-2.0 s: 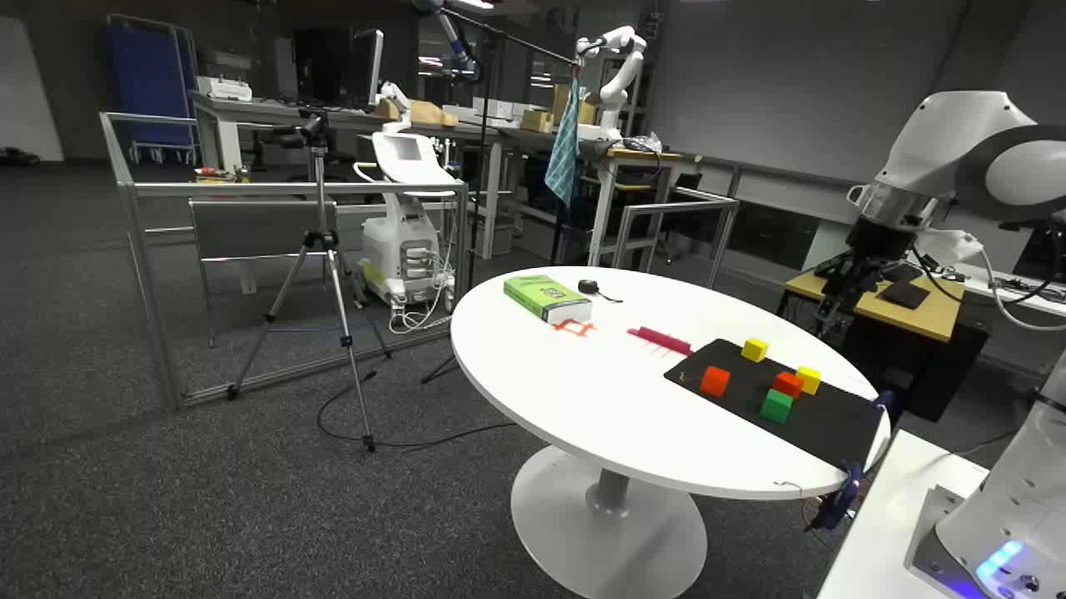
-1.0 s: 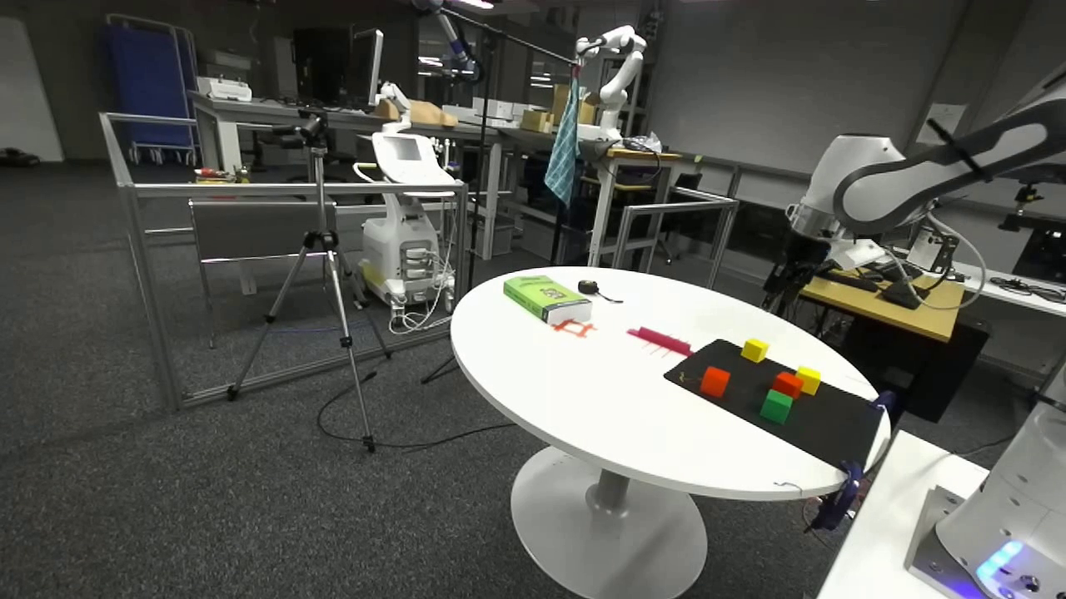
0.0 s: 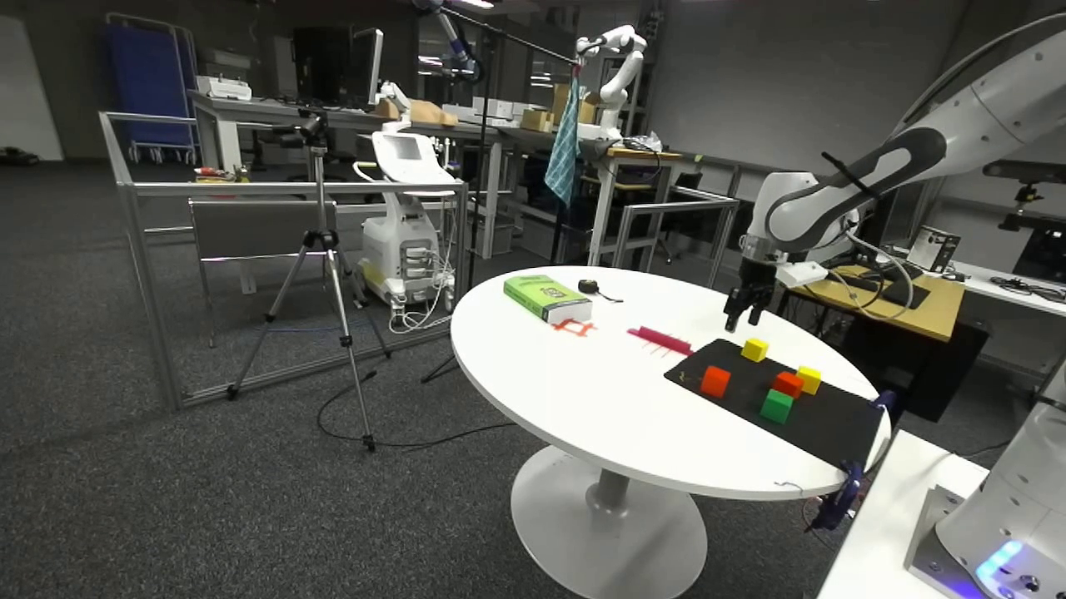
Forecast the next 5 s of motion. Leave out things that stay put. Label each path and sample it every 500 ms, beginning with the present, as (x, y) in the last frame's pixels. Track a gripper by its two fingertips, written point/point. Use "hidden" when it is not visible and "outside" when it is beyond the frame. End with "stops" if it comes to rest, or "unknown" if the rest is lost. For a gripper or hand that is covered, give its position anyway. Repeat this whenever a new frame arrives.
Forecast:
red cube: (715, 381) (715, 381) (715, 381) (715, 381) (715, 381) (715, 380) (717, 368) (724, 351) stops
gripper: (751, 324)/(730, 332) (740, 346)/(723, 357) (734, 353)/(723, 371) (725, 362)/(712, 380) (721, 368)/(707, 384) (717, 369)/(707, 380) (722, 358)/(711, 367) (730, 339)/(720, 348) (736, 341)/(726, 350) (742, 342)/(732, 351) (734, 349)/(726, 358)

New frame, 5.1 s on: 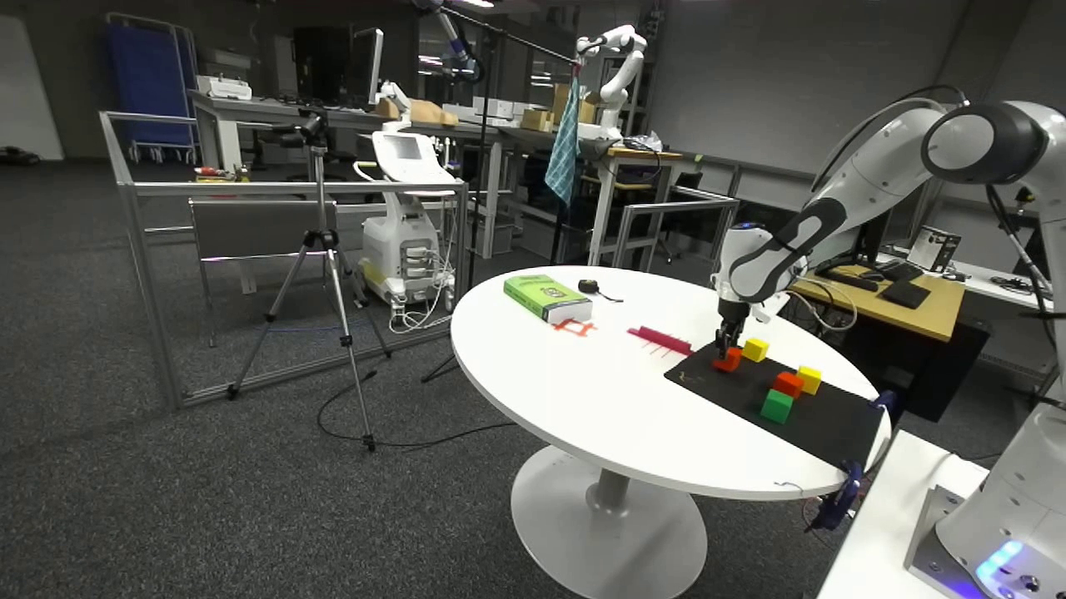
gripper: (731, 350)/(723, 359) (729, 345)/(721, 354) (731, 349)/(723, 358) (734, 342)/(720, 356) (760, 329)/(740, 342) (808, 353)/(792, 370) (830, 371)/(814, 388) (809, 375)/(795, 393) (795, 381)/(784, 401) (787, 383)/(778, 404) (784, 387)/(774, 408)

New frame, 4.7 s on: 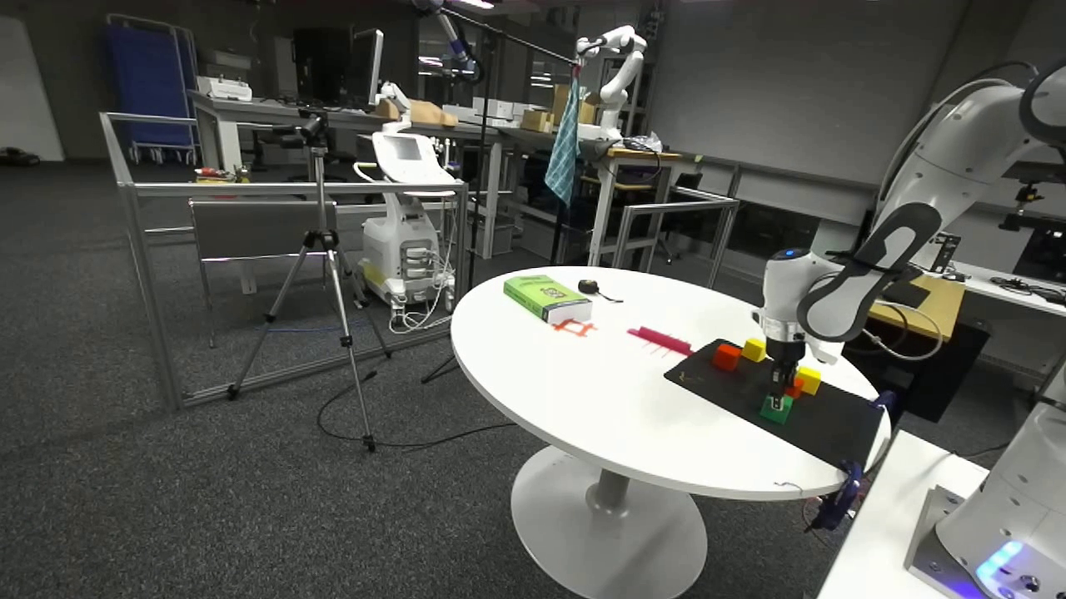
green cube: (776, 406) (776, 406) (776, 406) (772, 400) (762, 365) (758, 335) (756, 337) (752, 339) (741, 335) (730, 332) (730, 335)
gripper: (786, 386)/(777, 407) (781, 389)/(772, 410) (776, 394)/(769, 413) (770, 392)/(764, 404) (763, 353)/(755, 363) (759, 328)/(751, 337) (759, 330)/(751, 339) (751, 333)/(743, 341) (735, 328)/(726, 335) stops

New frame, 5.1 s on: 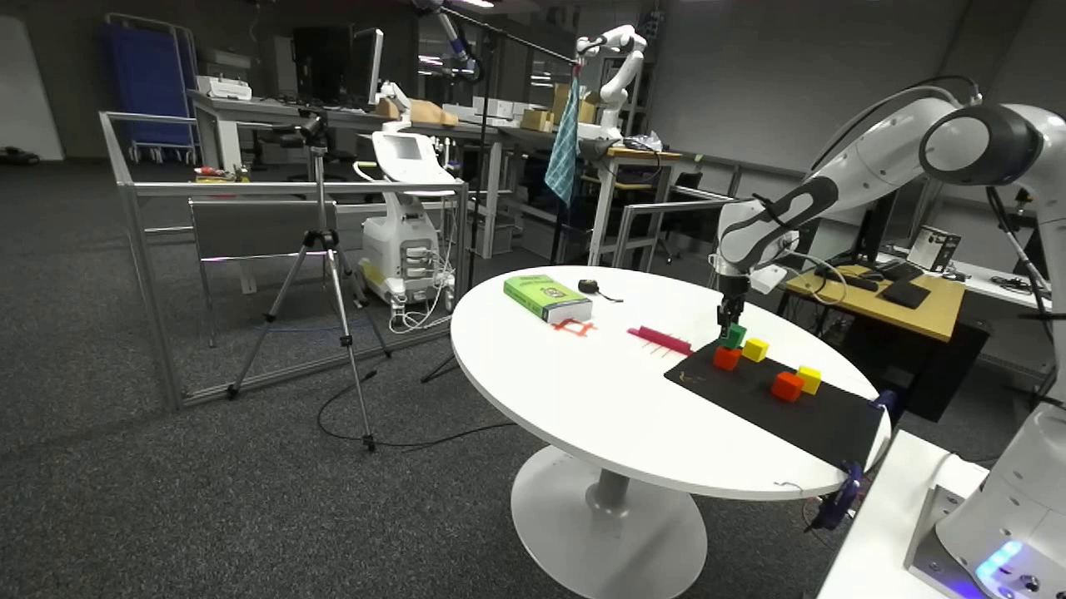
gripper: (733, 330)/(726, 337) (733, 332)/(726, 340) (733, 334)/(727, 342) (736, 333)/(727, 343) (740, 324)/(728, 335) (779, 310)/(764, 318) (807, 316)/(789, 321) (807, 317)/(789, 320) (797, 348)/(778, 356) (795, 373)/(777, 385) (796, 378)/(783, 390)

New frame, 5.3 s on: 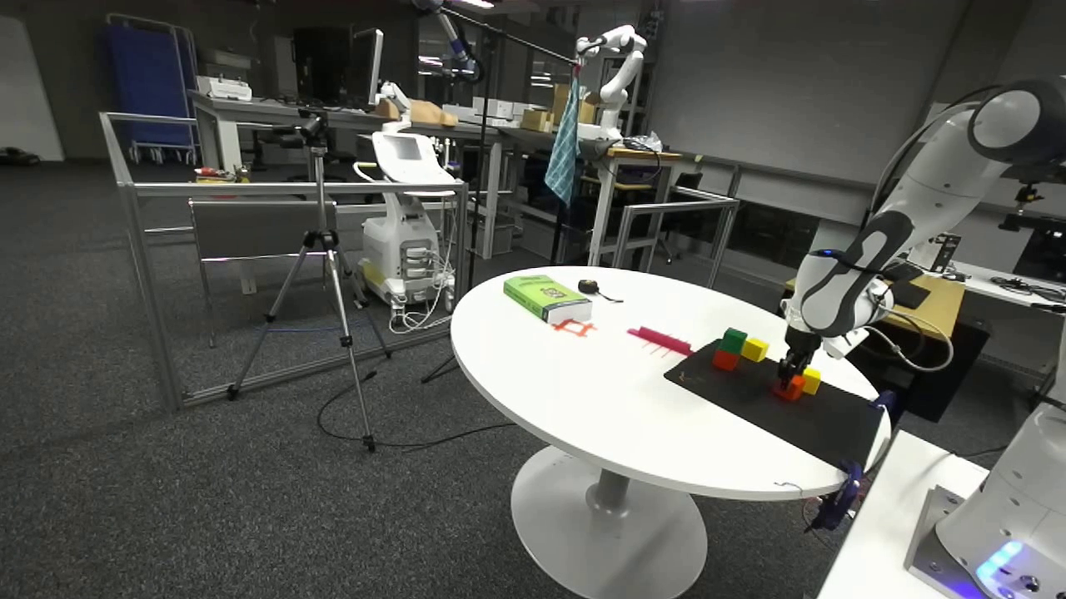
red cube: (788, 386) (785, 363) (783, 341) (781, 323) (773, 309) (759, 308) (753, 308) (753, 308) (755, 311) (751, 319) (746, 319)
gripper: (794, 380)/(784, 389) (787, 355)/(777, 363) (787, 318)/(777, 324) (788, 321)/(778, 327) (778, 307)/(768, 312) (764, 302)/(754, 307) (756, 308)/(746, 313) (759, 306)/(749, 312) (762, 307)/(753, 314) (756, 315)/(749, 322) (746, 316)/(741, 324)

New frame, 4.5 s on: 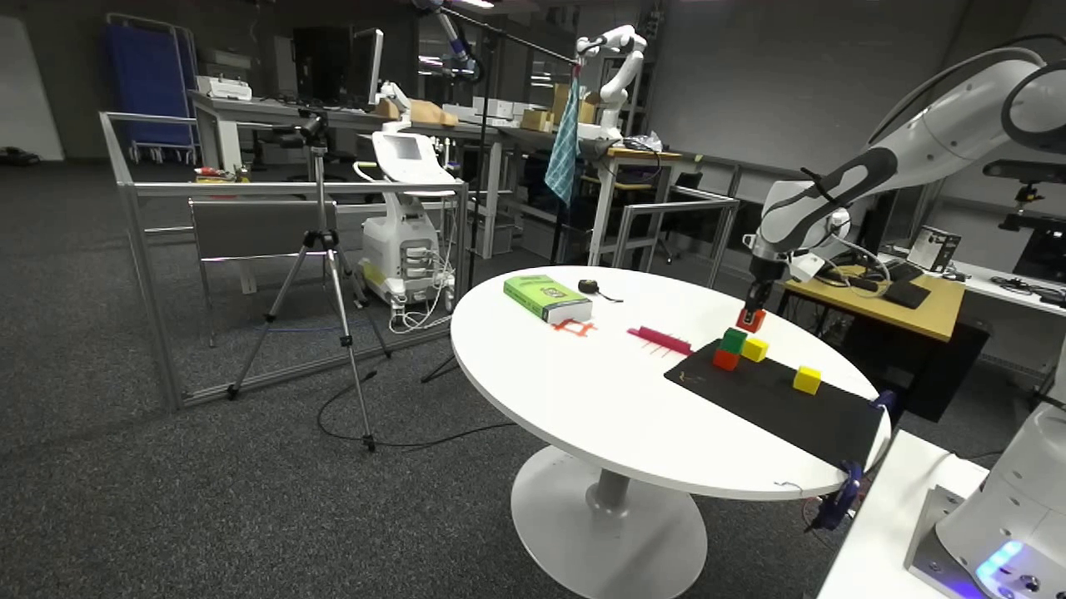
gripper: (755, 316)/(748, 323) (746, 316)/(741, 324) (746, 316)/(741, 323) (747, 319)/(742, 327) (746, 320)/(741, 327) (745, 320)/(740, 328) (742, 320)/(738, 327) (742, 319)/(738, 327) (743, 317)/(738, 327) (745, 310)/(737, 324) (767, 289)/(757, 297)

